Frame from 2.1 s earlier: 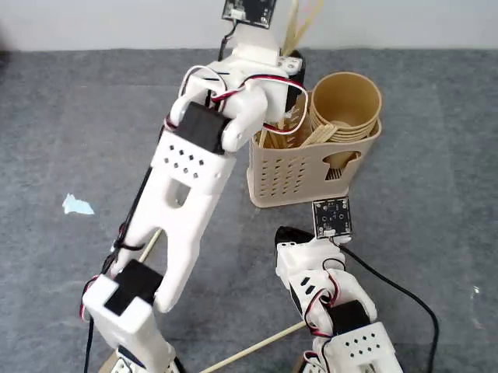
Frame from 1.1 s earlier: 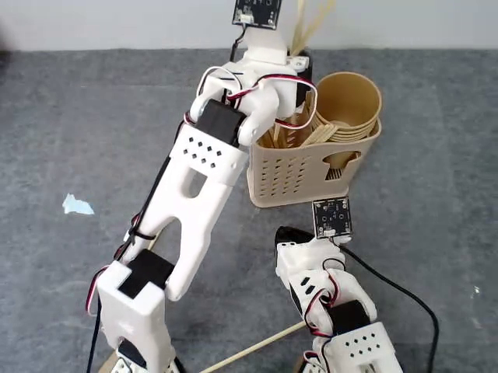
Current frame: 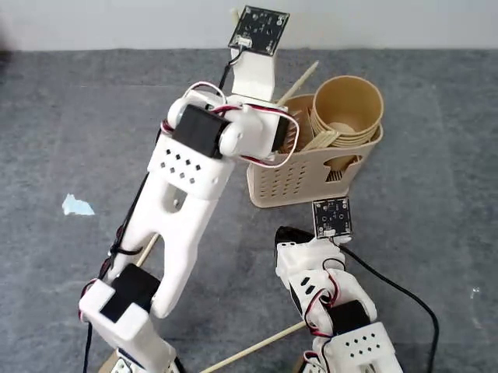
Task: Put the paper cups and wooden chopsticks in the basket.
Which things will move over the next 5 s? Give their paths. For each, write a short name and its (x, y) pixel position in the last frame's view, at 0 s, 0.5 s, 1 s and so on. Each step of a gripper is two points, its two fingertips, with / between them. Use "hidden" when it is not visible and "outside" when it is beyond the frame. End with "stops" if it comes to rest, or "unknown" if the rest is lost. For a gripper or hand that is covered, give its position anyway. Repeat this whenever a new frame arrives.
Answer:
wooden chopstick: (258, 81) (279, 123) stops
wooden chopstick: (266, 118) (293, 185) (294, 242) (303, 263) stops
wooden chopstick: (146, 253) (146, 253) (146, 253) (146, 253) (146, 253) (146, 253) (144, 252) (136, 248) (128, 207) (169, 143) (227, 103)
left gripper: (269, 113)/(251, 106) (272, 125)/(246, 116) (255, 136)/(239, 129) (208, 169)/(190, 162) (178, 197)/(156, 189) (173, 216)/(151, 207) (167, 228)/(147, 221) (160, 219)/(153, 216) (151, 180)/(143, 176) (179, 125)/(172, 122) (231, 59)/(223, 57)

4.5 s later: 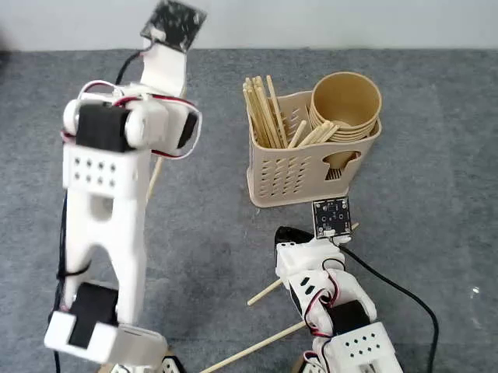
wooden chopstick: (303, 264) (303, 264) (303, 264) (303, 264) (303, 264) (303, 264) (303, 264) (303, 264) (304, 264) (311, 265) (318, 266)
wooden chopstick: (165, 146) (223, 105) (274, 79) (279, 137) stops
left gripper: (176, 129)/(169, 127) (228, 63)/(220, 61) (274, 11)/(261, 8) (264, 47)/(229, 41) (160, 83)/(152, 83) (129, 129)/(121, 128) (137, 160)/(130, 160) (135, 181)/(128, 180) (134, 199)/(127, 198) stops
right gripper: (279, 229)/(285, 228) (279, 229)/(285, 228) (279, 229)/(285, 228) (279, 230)/(285, 228) (282, 227)/(288, 226) (291, 226)/(298, 225) (305, 237)/(315, 238) (315, 240)/(330, 244) (324, 242)/(343, 248) (330, 241)/(343, 247) (335, 241)/(342, 245)

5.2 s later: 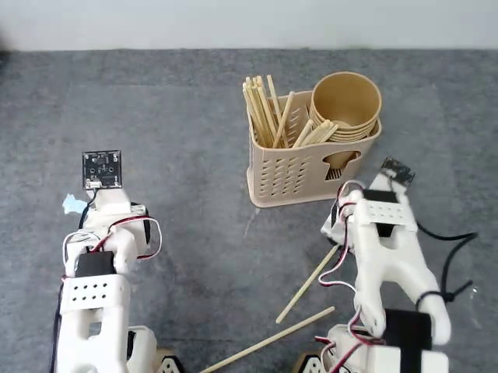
wooden chopstick: (321, 266) (339, 236) (329, 124) (304, 84) hidden (302, 145) stops
left gripper: (136, 204)/(129, 204) (138, 208)/(131, 207) (138, 208)/(131, 207) (137, 207)/(130, 206) (137, 206)/(130, 205) (137, 206)/(130, 205) (137, 206)/(130, 205) (124, 208)/(117, 208) (111, 211)/(104, 211) stops
right gripper: (337, 239)/(343, 242) (352, 207)/(359, 211) (335, 89)/(345, 90) (303, 58)/(313, 56) (294, 64)/(316, 59) (315, 134)/(337, 130) (344, 207)/(359, 207) (342, 272)/(355, 265) (302, 314)/(312, 301) (286, 330)/(292, 314) (279, 340)/(279, 322)

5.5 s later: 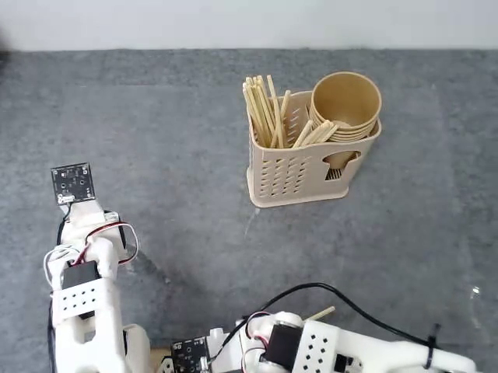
wooden chopstick: (265, 342) (265, 342) hidden hidden hidden (302, 61) (300, 66) hidden hidden (292, 157) (292, 157)
left gripper: (108, 211)/(101, 211) (108, 211)/(101, 211) (108, 211)/(101, 211) (108, 211)/(101, 211) (109, 211)/(102, 211) (110, 210)/(103, 210) (111, 210)/(103, 210) (114, 207)/(107, 207) (125, 202)/(118, 201) (136, 197)/(130, 196) (145, 200)/(138, 200)
right gripper: (271, 350)/(266, 330) (263, 347)/(260, 340) (257, 347)/(255, 340) (255, 299)/(257, 292) (264, 210)/(271, 205) (291, 62)/(302, 60) (296, 41)/(306, 40) (302, 48)/(326, 43) (305, 111)/(323, 107) (307, 187)/(313, 186) (314, 208)/(320, 207)

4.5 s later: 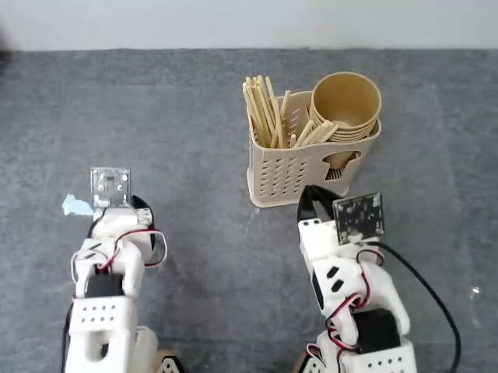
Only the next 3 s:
left gripper: (136, 197)/(130, 196) (145, 200)/(138, 200) (163, 220)/(157, 219) (164, 236)/(158, 235) (165, 252)/(158, 250) stops
right gripper: (307, 187)/(313, 186) (314, 208)/(320, 207) (310, 237)/(317, 235) (310, 253)/(317, 252) (310, 269)/(317, 268) stops

